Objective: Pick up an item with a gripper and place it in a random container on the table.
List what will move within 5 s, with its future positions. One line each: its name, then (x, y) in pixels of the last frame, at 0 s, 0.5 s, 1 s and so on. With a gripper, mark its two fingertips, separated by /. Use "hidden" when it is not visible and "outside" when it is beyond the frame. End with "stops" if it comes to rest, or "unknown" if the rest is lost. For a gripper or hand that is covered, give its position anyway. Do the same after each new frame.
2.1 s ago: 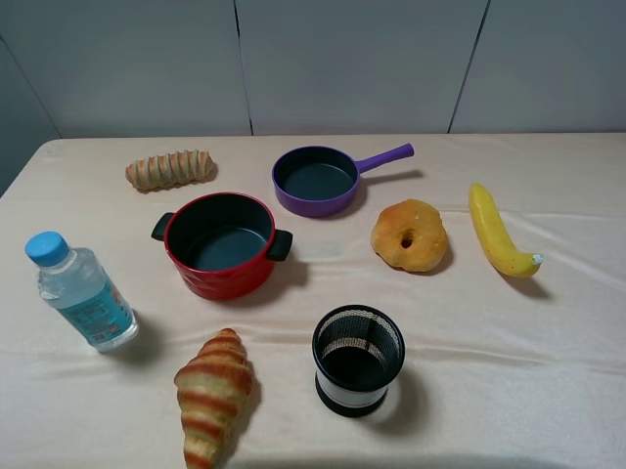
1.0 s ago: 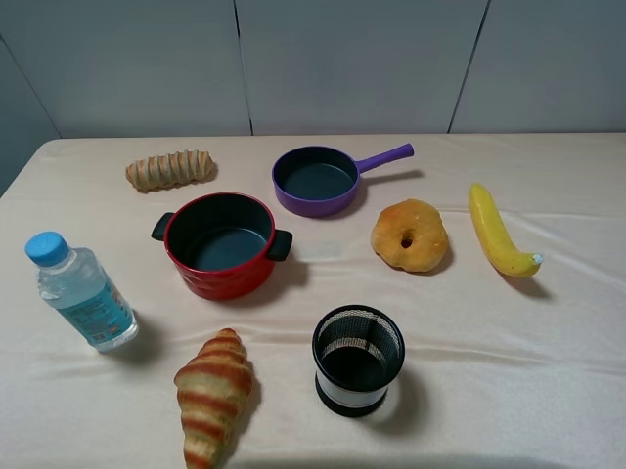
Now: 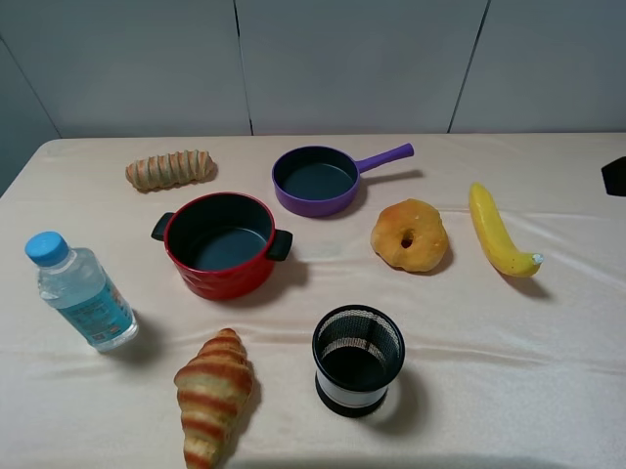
black robot gripper: (607, 192)/(624, 174) (532, 170)/(571, 147) (492, 182)/(528, 158) (452, 196)/(483, 171) (434, 222)/(460, 192) (422, 232)/(447, 199) (407, 243)/(435, 206) (397, 252)/(426, 214) (403, 248)/(422, 219) (408, 239)/(422, 216) (409, 228)/(423, 206)

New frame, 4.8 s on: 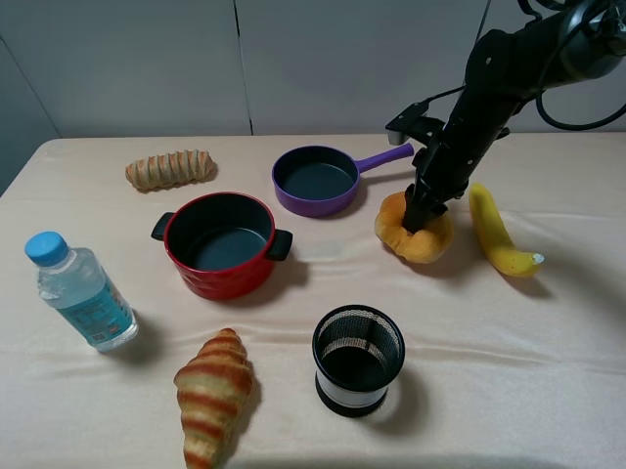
golden bagel: (414, 227) (411, 220) (403, 209) (378, 185) (355, 149) (327, 140) (311, 143) (310, 162) (312, 171) stops
black robot gripper: (410, 232)/(424, 209) (407, 225)/(422, 202) (399, 214)/(415, 190) (373, 187)/(390, 165) (351, 151)/(369, 131) (323, 141)/(341, 122) (307, 144)/(325, 126) (307, 162)/(324, 143) (300, 173)/(332, 151) (295, 174)/(339, 150) (301, 172)/(348, 147)

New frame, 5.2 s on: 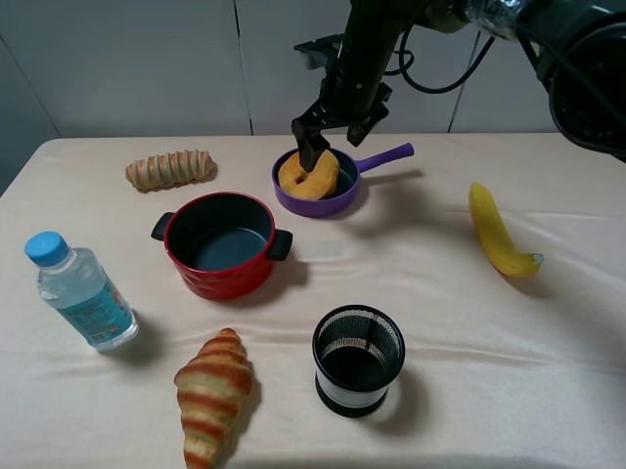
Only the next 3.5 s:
black robot gripper: (307, 171)/(354, 145) (332, 165)/(383, 134) (369, 172)/(425, 136) (432, 202)/(491, 161) (511, 242)/(567, 195) outside outside outside

